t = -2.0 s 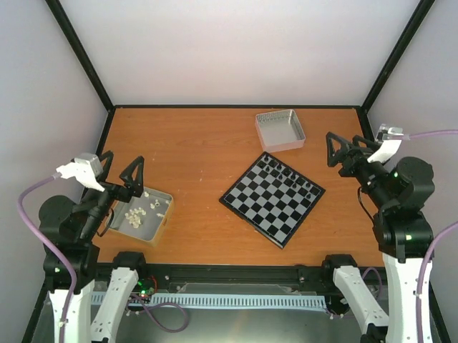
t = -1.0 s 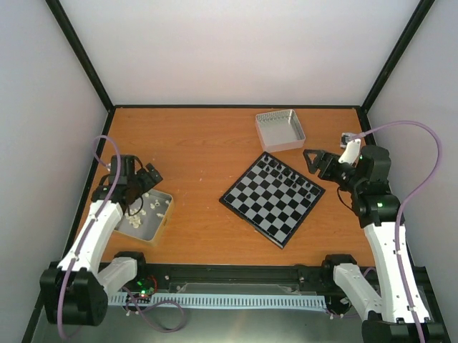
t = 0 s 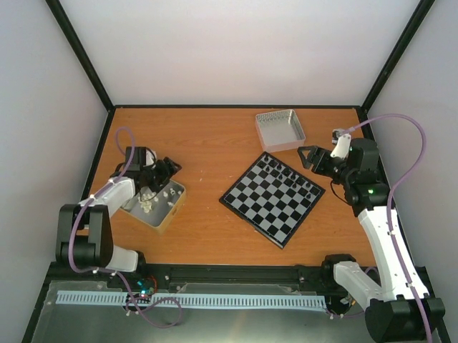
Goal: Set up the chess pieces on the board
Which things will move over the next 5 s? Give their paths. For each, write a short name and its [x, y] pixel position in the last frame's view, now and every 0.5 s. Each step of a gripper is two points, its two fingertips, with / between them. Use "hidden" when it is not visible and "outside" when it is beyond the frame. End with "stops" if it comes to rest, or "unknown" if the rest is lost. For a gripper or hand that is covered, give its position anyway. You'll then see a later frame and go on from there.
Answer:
yellow metal tin: [153, 203] [158, 194] stops
white chess piece: [147, 201] [153, 194] [153, 194] hidden hidden hidden hidden hidden hidden [169, 179] hidden
left gripper: [167, 159]/[180, 168] [165, 146]/[176, 154] [153, 171]/[156, 180] [154, 184]/[158, 189] [154, 185]/[159, 190] [154, 187]/[158, 191] [152, 189]/[156, 193] [153, 189]/[157, 194] [156, 188]/[158, 192] [171, 175]/[171, 181] [203, 183]/[202, 189]
right gripper: [298, 148]/[316, 147] [297, 148]/[315, 147] [296, 149]/[313, 148] [296, 150]/[313, 149] [297, 150]/[313, 149] [298, 150]/[313, 149] [297, 150]/[313, 149] [297, 150]/[313, 149] [297, 150]/[313, 149] [295, 153]/[312, 151] [294, 161]/[310, 159]

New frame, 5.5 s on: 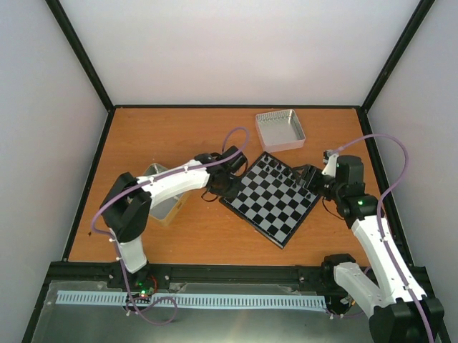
white chess piece: hidden hidden [230, 199] [230, 199] [230, 199] hidden hidden hidden hidden [243, 208] [243, 208]
left gripper: [233, 191]/[232, 196] [232, 195]/[230, 199] [232, 195]/[230, 199] [236, 186]/[233, 192] [232, 193]/[230, 199] [232, 196]/[230, 200] [241, 201]/[238, 205] [247, 201]/[244, 205] [245, 205]/[242, 209] [247, 203]/[243, 208] [202, 172]/[202, 179]
right gripper: [293, 169]/[308, 166] [293, 167]/[308, 164] [293, 167]/[308, 164] [292, 167]/[307, 164] [291, 167]/[307, 164] [291, 167]/[307, 164] [291, 167]/[307, 164] [291, 167]/[307, 164] [291, 168]/[306, 165] [291, 168]/[306, 165] [276, 172]/[289, 169]

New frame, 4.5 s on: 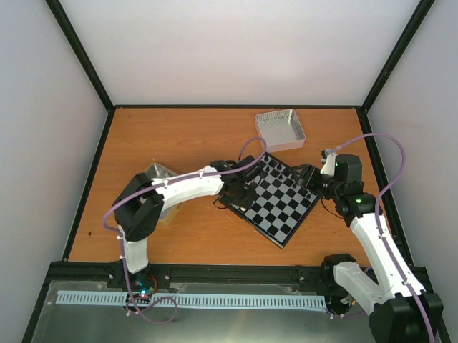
white pawn: hidden [162, 193] hidden hidden hidden hidden hidden hidden hidden hidden [235, 191]
left gripper: [247, 203]/[243, 208] [202, 172]/[202, 179] [171, 186]/[172, 192] [166, 190]/[167, 195] [163, 190]/[164, 194] [171, 182]/[172, 186] [201, 182]/[201, 186] [230, 187]/[229, 190] [236, 190]/[234, 193] [236, 189]/[234, 194] [232, 181]/[229, 187]
right gripper: [291, 168]/[306, 165] [276, 172]/[289, 169] stops

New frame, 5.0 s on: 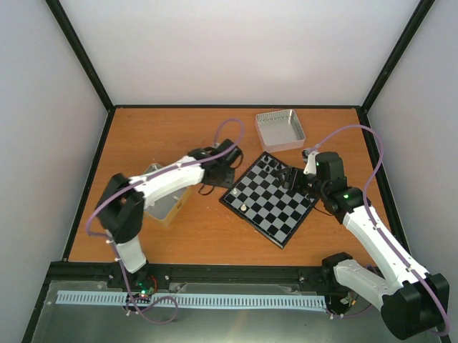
white pawn: hidden hidden hidden hidden hidden [217, 173] hidden hidden hidden hidden [243, 197]
left gripper: [231, 181]/[229, 186] [173, 181]/[174, 187] [163, 186]/[165, 190] [161, 187]/[163, 190] [170, 181]/[171, 185] [204, 173]/[205, 177] [243, 185]/[242, 189] [247, 194]/[245, 197] [244, 195]/[242, 199] [247, 194]/[244, 199] [231, 183]/[229, 189]
right gripper: [276, 172]/[289, 168] [276, 172]/[289, 168] [276, 172]/[289, 168] [276, 172]/[289, 168] [276, 172]/[289, 168] [276, 172]/[289, 168] [280, 173]/[293, 168] [281, 173]/[294, 169] [281, 174]/[293, 169] [281, 174]/[293, 169] [284, 179]/[295, 173]

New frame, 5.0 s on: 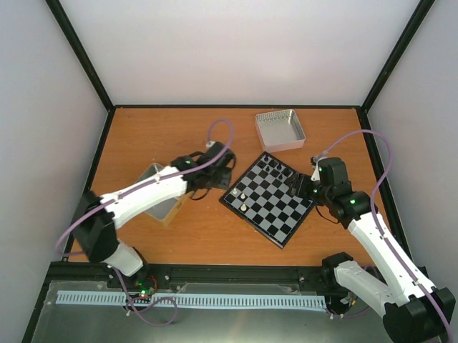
white chess piece: hidden [149, 199] hidden hidden hidden [198, 177] [222, 188] hidden hidden hidden hidden
left gripper: [229, 182]/[227, 188] [179, 173]/[180, 180] [161, 181]/[164, 187] [152, 194]/[156, 199] [157, 192]/[159, 197] [189, 177]/[188, 182] [221, 184]/[219, 189] [253, 205]/[250, 210] [268, 217]/[264, 222] stops
right gripper: [285, 180]/[296, 173] [291, 182]/[299, 174] [289, 183]/[298, 174] [286, 183]/[295, 174] [286, 182]/[295, 174] [286, 182]/[295, 173] [286, 181]/[296, 172] [296, 184]/[306, 174] [308, 189]/[317, 179] [318, 196]/[327, 186] [320, 198]/[329, 188]

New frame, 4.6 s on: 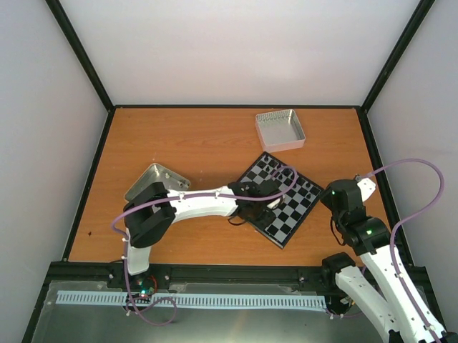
left gripper: [267, 221]/[263, 225] [267, 221]/[263, 225] [267, 221]/[262, 226] [267, 218]/[262, 223] [224, 196]/[221, 203] [167, 180]/[169, 186] [150, 188]/[154, 193] [148, 190]/[151, 195] [161, 186]/[163, 190] [198, 175]/[198, 180] [226, 181]/[224, 186]
right gripper: [321, 198]/[330, 188] [320, 198]/[329, 188] [319, 198]/[328, 188] [318, 198]/[327, 188] [312, 194]/[321, 184] [305, 190]/[314, 179] stops

